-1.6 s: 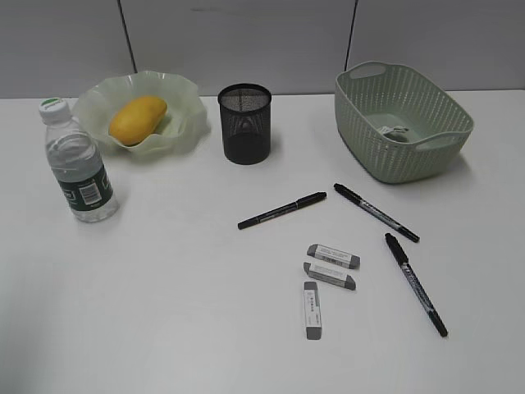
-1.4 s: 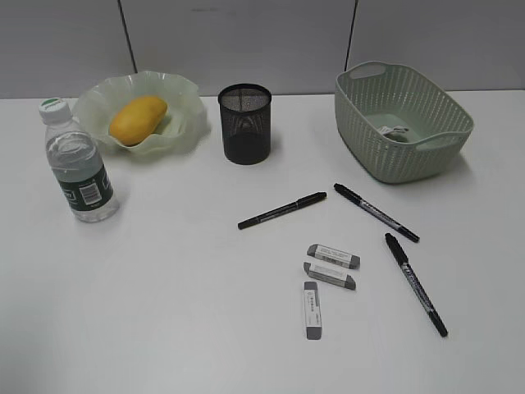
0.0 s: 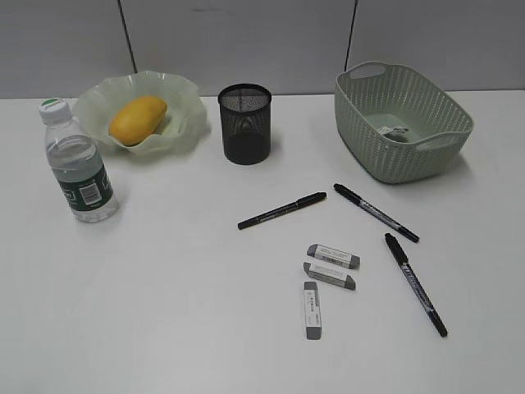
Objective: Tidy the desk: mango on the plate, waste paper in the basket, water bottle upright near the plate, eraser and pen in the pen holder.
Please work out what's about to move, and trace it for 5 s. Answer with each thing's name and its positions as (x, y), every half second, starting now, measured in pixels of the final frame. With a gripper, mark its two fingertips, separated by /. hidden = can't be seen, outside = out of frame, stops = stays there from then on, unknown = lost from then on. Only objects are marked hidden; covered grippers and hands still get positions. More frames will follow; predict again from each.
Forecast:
robot's right gripper: outside outside outside outside outside (416, 219)/(445, 212) (390, 245)/(411, 239) (383, 247)/(403, 242) (384, 244)/(405, 238) (384, 240)/(404, 234) (384, 248)/(403, 242)

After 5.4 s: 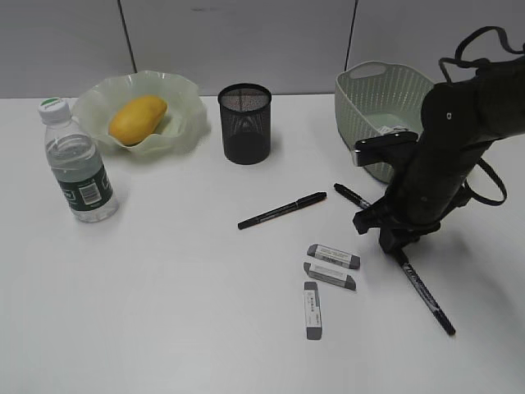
black marker pen: (420, 286) (353, 171) (287, 57) (250, 23) (245, 62) (240, 101) (240, 111) stops
robot's right gripper: (388, 244)/(397, 241) (355, 88)/(366, 88) outside outside (241, 30)/(250, 28) (229, 33)/(266, 24) (246, 27)/(285, 15) (341, 90)/(390, 77) (418, 71)/(471, 63) outside outside

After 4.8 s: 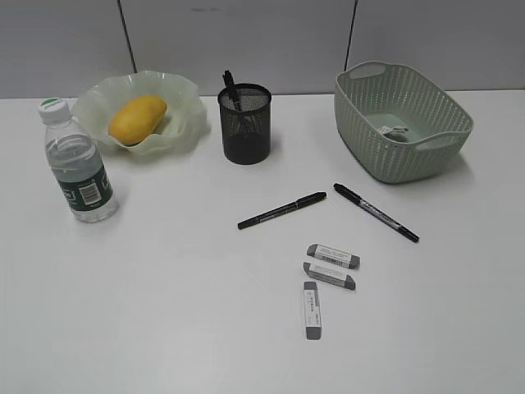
robot's left gripper: outside outside outside outside outside outside (120, 146)/(155, 166) (245, 132)/(271, 153) (299, 162)/(317, 187) (317, 174)/(336, 199) (310, 175)/(329, 197)

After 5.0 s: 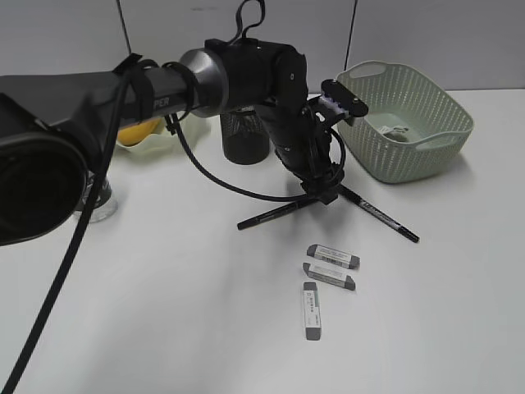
black marker pen: (282, 210) (282, 210) (279, 214) (273, 179) (256, 77) (243, 6) (237, 14) (230, 18) (224, 8) (244, 36) (244, 93)
robot's left gripper: (310, 175)/(329, 197) (310, 185)/(329, 206) (313, 195)/(318, 200) (312, 161)/(317, 165) (291, 35)/(298, 39) outside outside outside outside outside (249, 21)/(257, 22)

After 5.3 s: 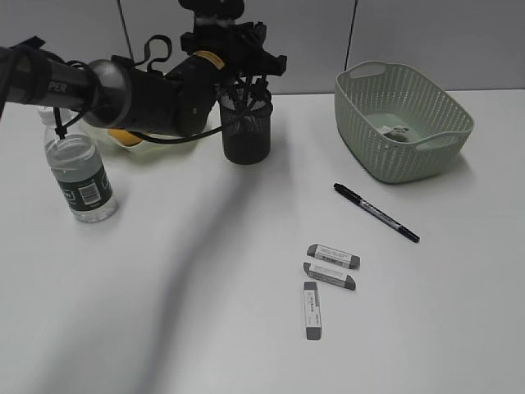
robot's left gripper: (256, 31)/(265, 33) (252, 21)/(287, 34) outside outside outside outside outside stops
robot's right gripper: outside outside outside outside outside outside outside outside outside (453, 110)/(481, 95) (330, 141)/(346, 131)

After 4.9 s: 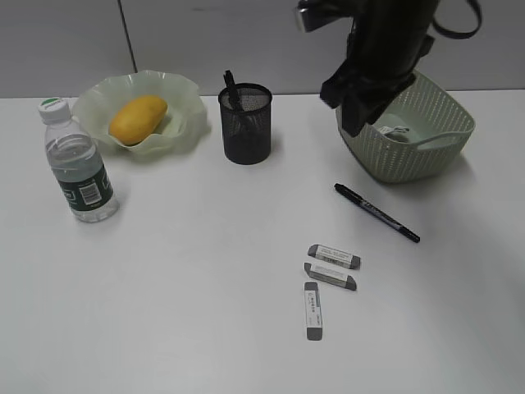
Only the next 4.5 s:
green plastic basket: (402, 123) (402, 123) (402, 123) (402, 123) (402, 123) (400, 122) (393, 118) stops
crumpled waste paper: (394, 134) (394, 134) (394, 134) (394, 134) (394, 134) (393, 133) (383, 131) (384, 126) stops
robot's right gripper: (348, 129)/(364, 119) (338, 159)/(351, 147) (334, 177)/(345, 164) (343, 183)/(357, 167) (340, 187)/(353, 173) (336, 194)/(349, 180) (340, 195)/(352, 181) (312, 152)/(328, 140) (318, 130)/(345, 122) (315, 132)/(347, 125)

